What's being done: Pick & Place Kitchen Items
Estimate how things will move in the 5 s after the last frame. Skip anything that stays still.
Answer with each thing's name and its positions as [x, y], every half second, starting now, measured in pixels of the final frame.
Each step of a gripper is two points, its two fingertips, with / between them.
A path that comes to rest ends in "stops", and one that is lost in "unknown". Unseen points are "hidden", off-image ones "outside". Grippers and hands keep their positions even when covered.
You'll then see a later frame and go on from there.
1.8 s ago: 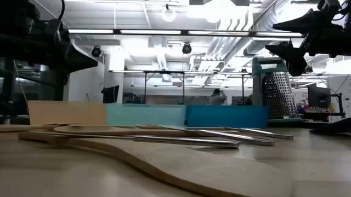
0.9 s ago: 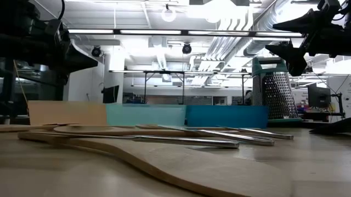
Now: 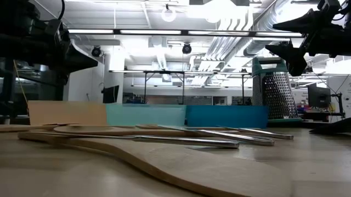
robot's right gripper: [272, 29]/[265, 48] [272, 29]/[265, 48] [272, 29]/[265, 48] [272, 29]/[265, 48] [272, 29]/[265, 48] [286, 8]/[275, 34] [298, 12]/[295, 39] [307, 29]/[323, 53] outside outside outside

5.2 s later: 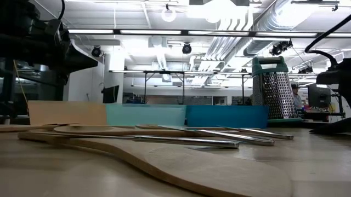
black plastic spatula: [339, 127] [339, 127] [330, 119] [302, 76] [261, 60] [242, 64] [242, 86] [238, 90] [236, 96] [231, 105] [229, 111]
robot's right gripper: outside outside outside [302, 82]/[305, 85] [249, 49]/[250, 50] [219, 69]/[220, 68] [226, 89]/[227, 88] [230, 94]/[231, 93] [226, 101]/[227, 100] [221, 107]/[222, 106] [220, 108]/[221, 106]

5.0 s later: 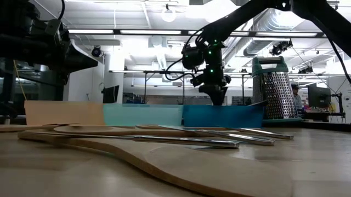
metal table knife: [257, 132] [257, 132] [257, 132] [257, 132] [257, 132] [257, 132] [257, 132] [257, 132] [257, 132] [258, 132] [254, 124]
robot's right gripper: [220, 108]/[222, 106] [218, 100]/[223, 97] [216, 75]/[224, 76] [243, 72]/[252, 74] [248, 96]/[260, 99] [238, 114]/[255, 116] [231, 129]/[249, 129] [230, 132]/[249, 132] [232, 135]/[247, 135] [237, 136]/[244, 135] [239, 133]/[241, 133]

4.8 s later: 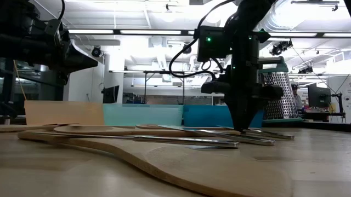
metal table knife: [258, 132] [248, 111] [237, 90] [216, 63] [194, 37] [181, 21] [176, 15] [176, 14] [175, 13] [174, 11] [172, 13]
robot's left gripper: [97, 67]/[97, 67] [97, 67]/[97, 67] [97, 67]/[97, 67] [97, 67]/[97, 67] [97, 66]/[97, 66] [98, 33]/[98, 33] [115, 29]/[114, 26] [156, 21]/[154, 1] [172, 12]/outside [173, 14]/outside [173, 16]/outside
robot's right gripper: [240, 136]/[242, 136] [236, 126]/[238, 126] [224, 95]/[226, 96] [203, 52]/[205, 54] [186, 31]/[187, 33] [178, 15]/[179, 17] [172, 3]/[173, 5] [172, 2]/[172, 5] [172, 2]/[172, 4] outside [169, 2]/[170, 5]

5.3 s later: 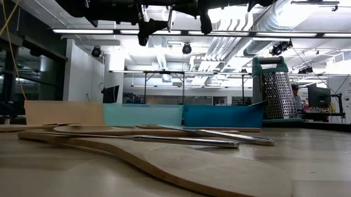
metal table knife: [171, 14] [170, 13] [170, 11] [170, 11] [170, 15] [154, 57] [151, 73] [149, 88] [147, 103] [147, 114] [147, 117]
robot's left gripper: [173, 22]/[172, 3] [174, 24]/[174, 5] [173, 18]/[173, 13] [173, 18]/[173, 13] [172, 28]/[172, 24] [151, 70]/[153, 67] [132, 80]/[133, 80] [128, 96]/[130, 96] [128, 108]/[129, 109] [125, 118]/[126, 119] [125, 120]/[127, 122]
robot's right gripper: [170, 2]/[170, 4] [170, 1]/[170, 3] [170, 1]/[170, 3] outside/[170, 6] outside/[183, 8] [198, 5]/[201, 14] [198, 6]/[202, 15] [198, 9]/[202, 18] [199, 12]/[203, 21] stops

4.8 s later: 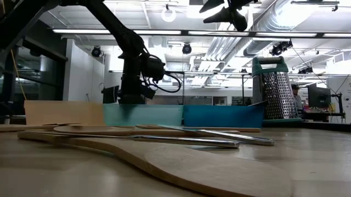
robot's left gripper: [125, 120]/[126, 121] [124, 118]/[125, 121] [134, 101]/[136, 102] [141, 68]/[144, 67] [144, 35]/[145, 31] [143, 25]/[144, 18] [122, 16]/[121, 8] [105, 2]/outside outside outside outside
robot's right gripper: [199, 13]/[203, 21] [199, 13]/[204, 21] [198, 10]/[202, 18] [198, 4]/[201, 14] outside/[208, 12] outside outside [196, 40]/[201, 44] [201, 92]/[216, 98] [200, 112]/[216, 116] [201, 131]/[216, 132]

